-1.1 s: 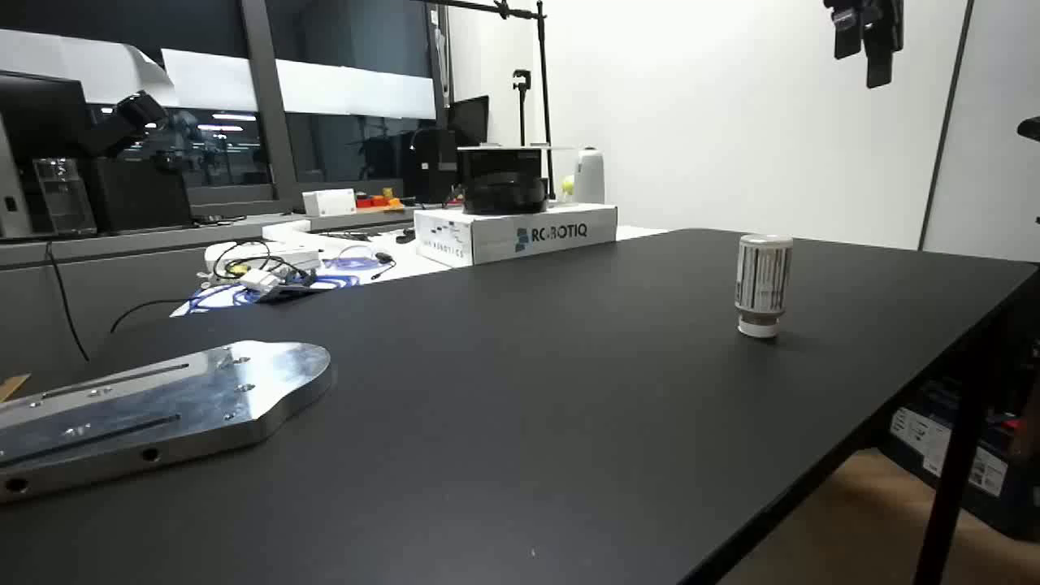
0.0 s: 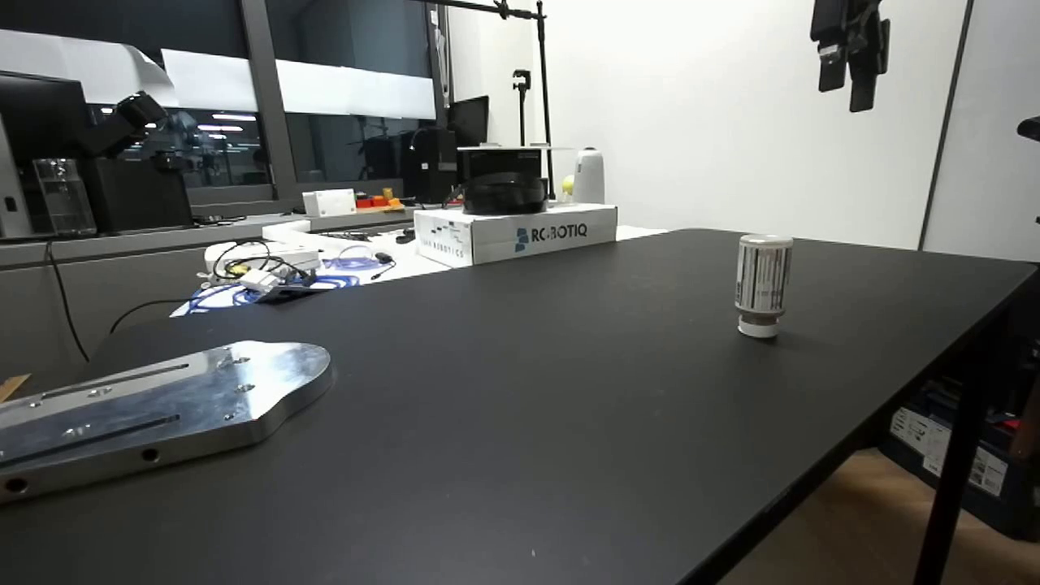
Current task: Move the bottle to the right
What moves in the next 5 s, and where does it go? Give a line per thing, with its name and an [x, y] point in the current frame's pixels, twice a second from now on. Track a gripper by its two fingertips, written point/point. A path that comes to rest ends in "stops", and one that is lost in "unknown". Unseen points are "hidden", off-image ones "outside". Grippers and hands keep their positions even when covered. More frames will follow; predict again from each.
white labeled bottle: [762, 284] [762, 284] [762, 284] [762, 284] [768, 282] [790, 247] [830, 198] [834, 183] [788, 185] [750, 188] [726, 205]
black two-finger gripper: [861, 111]/[830, 89] [832, 160]/[824, 147] [803, 210]/[818, 205] [781, 256]/[788, 245] [779, 272]/[780, 260] [800, 237]/[800, 231] [841, 185]/[838, 183] [842, 169]/[841, 167] [791, 172]/[800, 170] [745, 180]/[766, 176] [718, 199]/[744, 196]

